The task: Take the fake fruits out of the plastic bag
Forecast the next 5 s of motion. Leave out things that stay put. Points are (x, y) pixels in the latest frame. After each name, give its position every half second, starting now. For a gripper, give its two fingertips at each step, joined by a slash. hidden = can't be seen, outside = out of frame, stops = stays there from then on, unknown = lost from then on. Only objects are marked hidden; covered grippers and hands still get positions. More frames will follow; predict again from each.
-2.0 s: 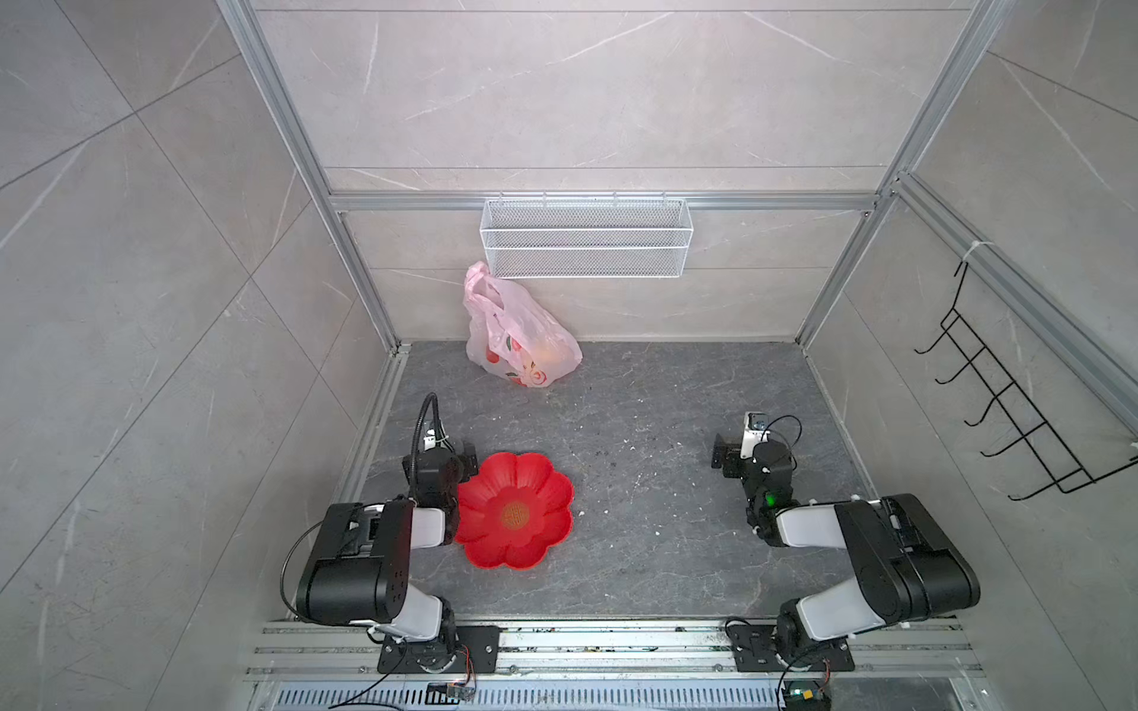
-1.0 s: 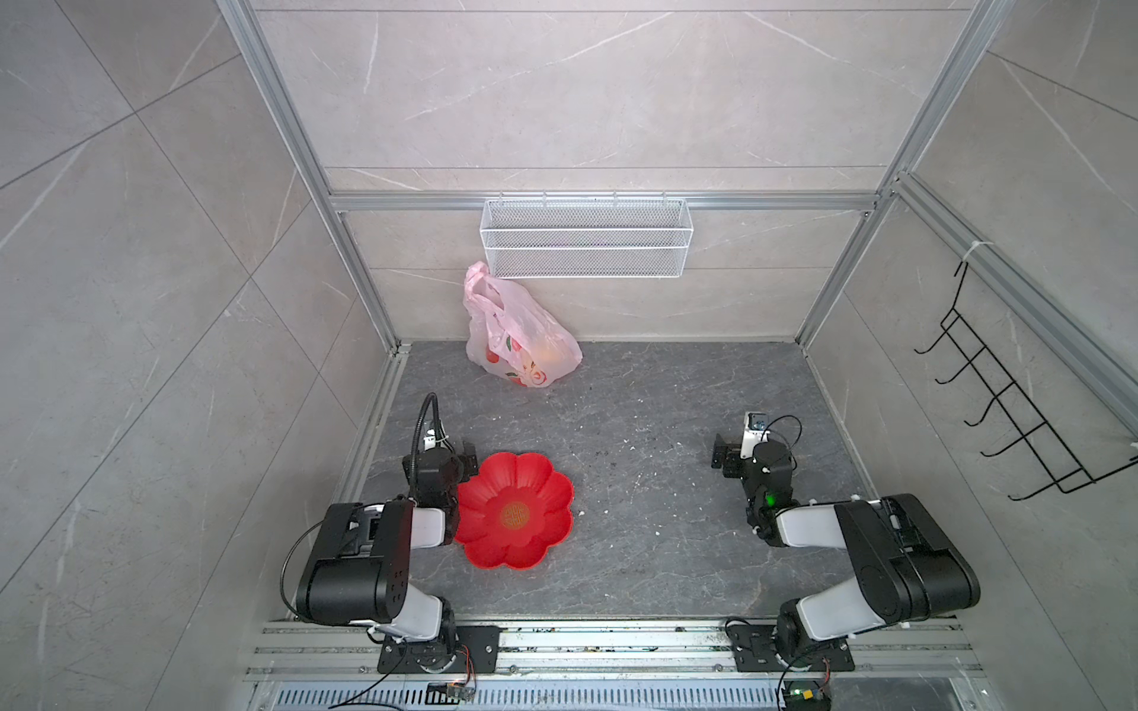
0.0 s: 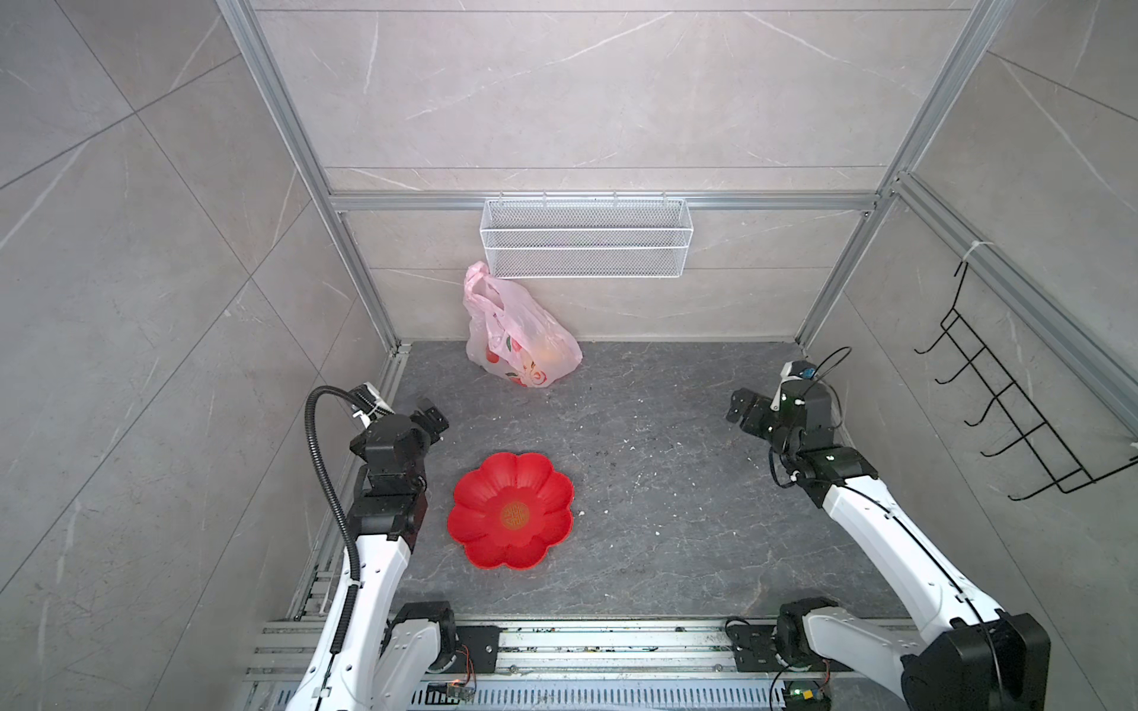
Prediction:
red flower-shaped bowl: (510, 510) (510, 510) (510, 510) (512, 509) (514, 508) (516, 507) (625, 480) (707, 472) (726, 474) stops
robot's left gripper: (379, 421)/(423, 394) (404, 434)/(447, 410) (412, 436)/(454, 414) (412, 437)/(454, 414) (413, 441)/(455, 417) (413, 441)/(455, 418) (413, 443)/(455, 420) (415, 444)/(457, 421) (418, 443)/(459, 420) (422, 419)/(463, 397) (445, 347)/(481, 334)
robot's right gripper: (731, 397)/(774, 413) (612, 456)/(640, 456) (569, 489)/(591, 488) (556, 507)/(574, 507) (556, 509)/(566, 509) (564, 499)/(567, 499) (671, 481)/(673, 482) (753, 497)/(755, 499) (765, 503)/(769, 507) (773, 506)/(791, 524) (788, 465)/(811, 484)

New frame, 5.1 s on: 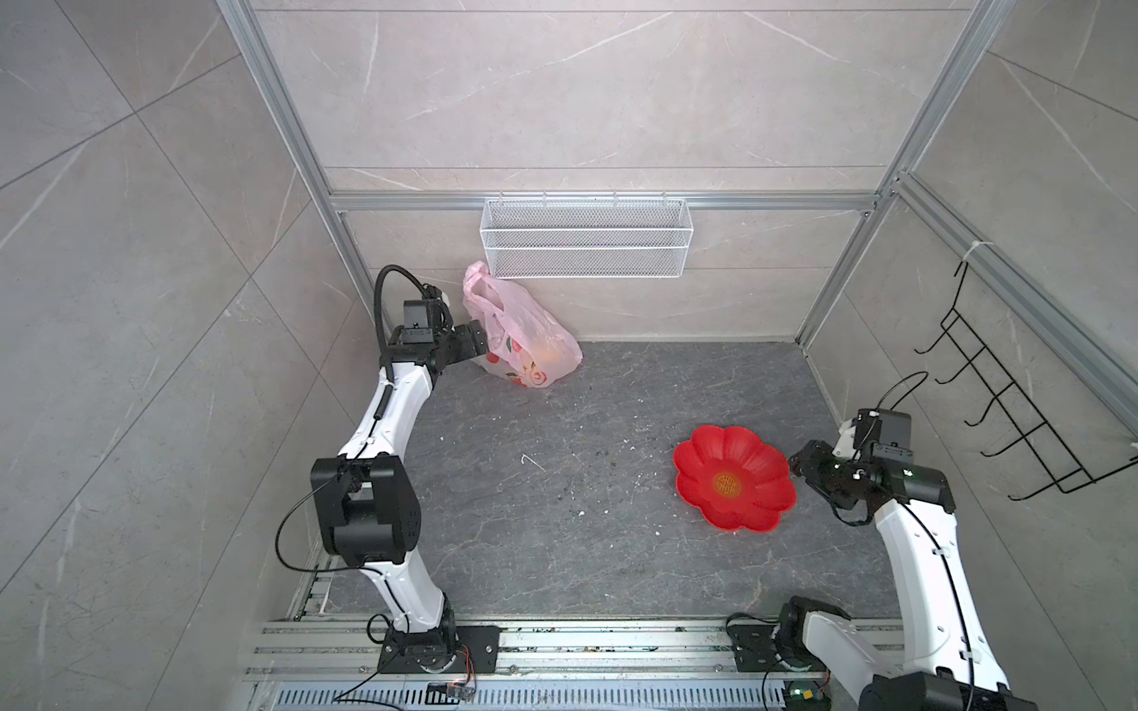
pink plastic bag: (517, 334) (517, 334) (517, 334) (519, 335) (525, 347) (535, 375) (537, 423) stops
robot's left gripper: (449, 338)/(483, 328) (461, 314)/(490, 311) (457, 298)/(487, 298) (466, 267)/(477, 268) (479, 288)/(479, 288) (519, 340)/(519, 340) (536, 449)/(536, 449) (510, 467)/(540, 469) (460, 460)/(498, 454) (427, 474)/(465, 466) (465, 463)/(514, 465)
robot's right gripper: (789, 461)/(813, 479) (780, 456)/(802, 474) (779, 452)/(800, 470) (777, 451)/(798, 469) (775, 447)/(796, 464) (751, 445)/(770, 458) (693, 452)/(711, 457) (616, 458)/(635, 453) (552, 484)/(576, 469) (515, 472)/(546, 454) (548, 450)/(558, 446)

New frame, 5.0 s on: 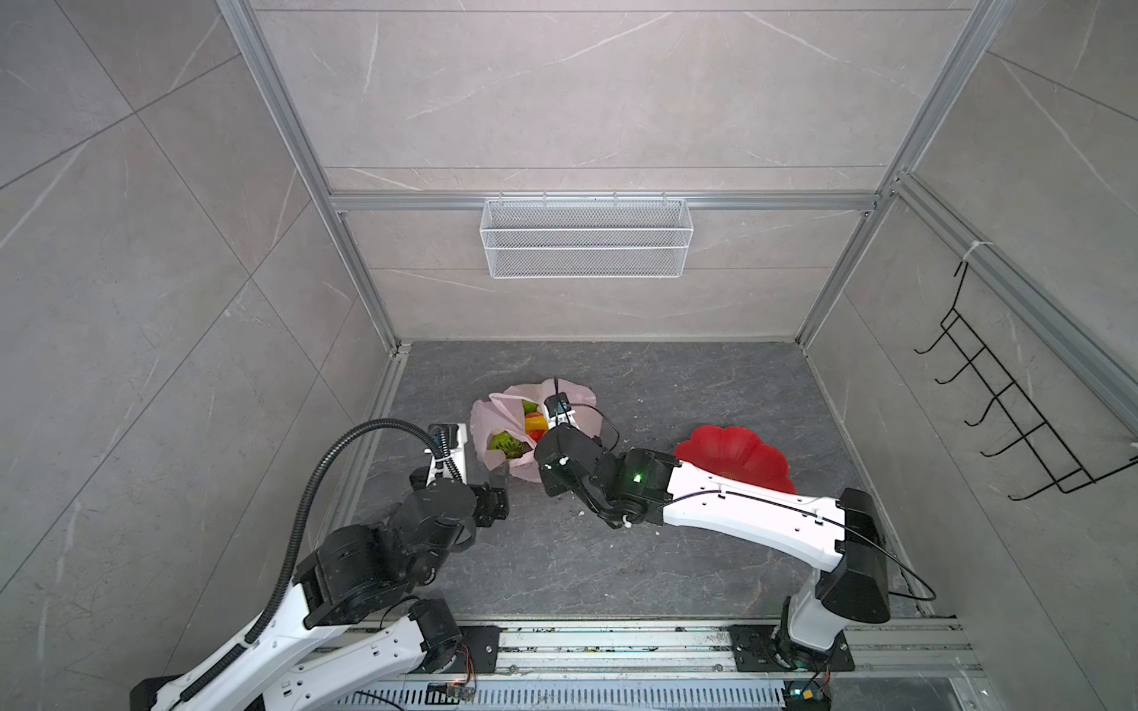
pink plastic bag: (535, 428) (534, 425) (532, 423) (535, 426) (535, 443) (544, 453) stops
yellow fake lemon: hidden (555, 439) (556, 439) (554, 437) (553, 445) (557, 457) stops
robot's left gripper: (465, 463)/(514, 465) (505, 443)/(550, 454) (506, 443)/(520, 445) (480, 468)/(485, 468) (470, 513)/(473, 513) (467, 527)/(472, 524) (467, 515)/(475, 511) (469, 497)/(483, 490) (458, 486)/(491, 473) (464, 488)/(503, 484) (481, 453)/(504, 449)
robot's right gripper: (548, 450)/(558, 446) (560, 441)/(570, 438) (566, 435)/(575, 433) (606, 430)/(614, 428) (623, 435)/(631, 434) (652, 471)/(660, 470) (651, 492)/(673, 488) (655, 474)/(688, 463) (561, 474)/(575, 465) (551, 499)/(562, 495) (559, 483)/(569, 481)

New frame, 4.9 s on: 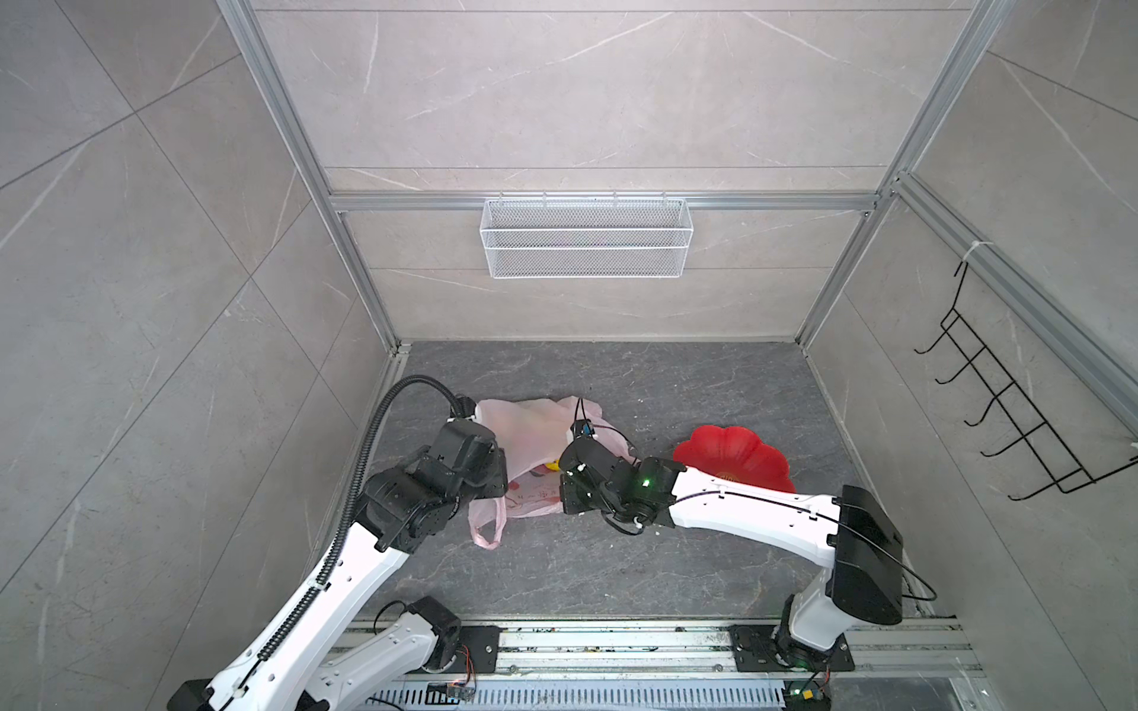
robot's left gripper: (480, 462)/(507, 458) (483, 443)/(511, 439) (479, 439)/(521, 438) (487, 434)/(525, 439) (486, 443)/(519, 450) (487, 446)/(503, 450) (488, 448)/(488, 448) (490, 433)/(490, 433) (493, 469)/(493, 469) (500, 497)/(500, 497) (522, 458)/(522, 458)
robot's right gripper: (562, 486)/(572, 484) (544, 467)/(554, 465) (529, 421)/(545, 420) (519, 409)/(538, 409) (519, 408)/(537, 407) (515, 403)/(533, 403) (517, 414)/(536, 413) (546, 469)/(565, 464) (576, 502)/(595, 496) (598, 489)/(620, 484) (584, 465)/(608, 459)

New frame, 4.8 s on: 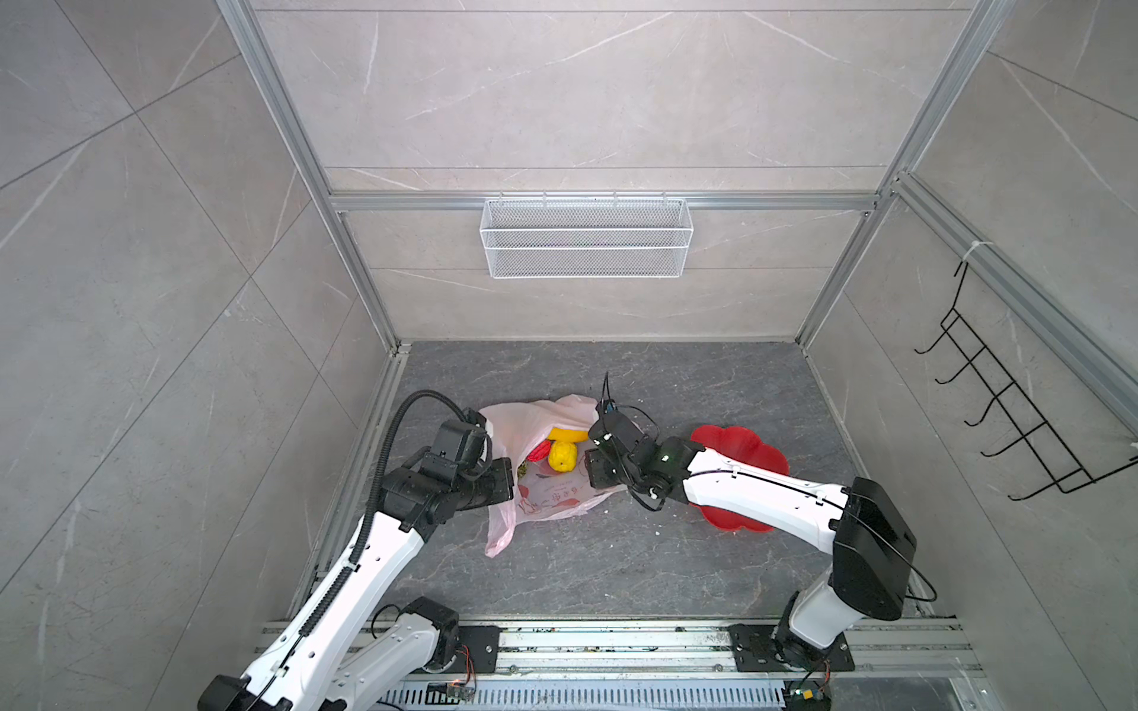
robot's left gripper: (515, 477)/(515, 477) (524, 443)/(524, 443) stops
robot's right gripper: (586, 464)/(610, 458) (572, 470)/(596, 462) (559, 473)/(580, 464) (548, 483)/(569, 474) (547, 470)/(575, 466) (548, 459)/(581, 459) stops

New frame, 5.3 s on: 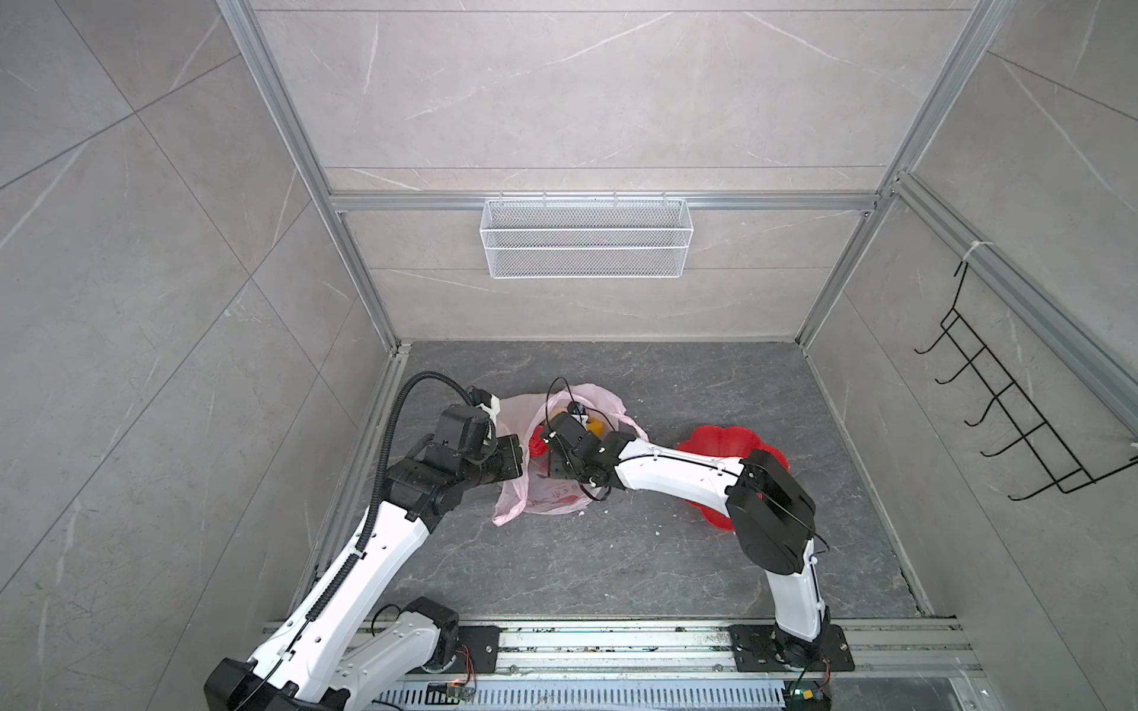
yellow fake lemon: hidden hidden (564, 453) (610, 443) (706, 393) (725, 403) hidden hidden hidden hidden hidden
robot's right gripper: (552, 459)/(575, 459) (547, 468)/(571, 466) (554, 470)/(578, 465) (597, 458)/(622, 451) (689, 404)/(717, 403) (713, 415)/(741, 418) (704, 450)/(729, 452) (700, 464)/(723, 468) (698, 470)/(720, 474) (696, 473)/(723, 479) (693, 473)/(728, 481)

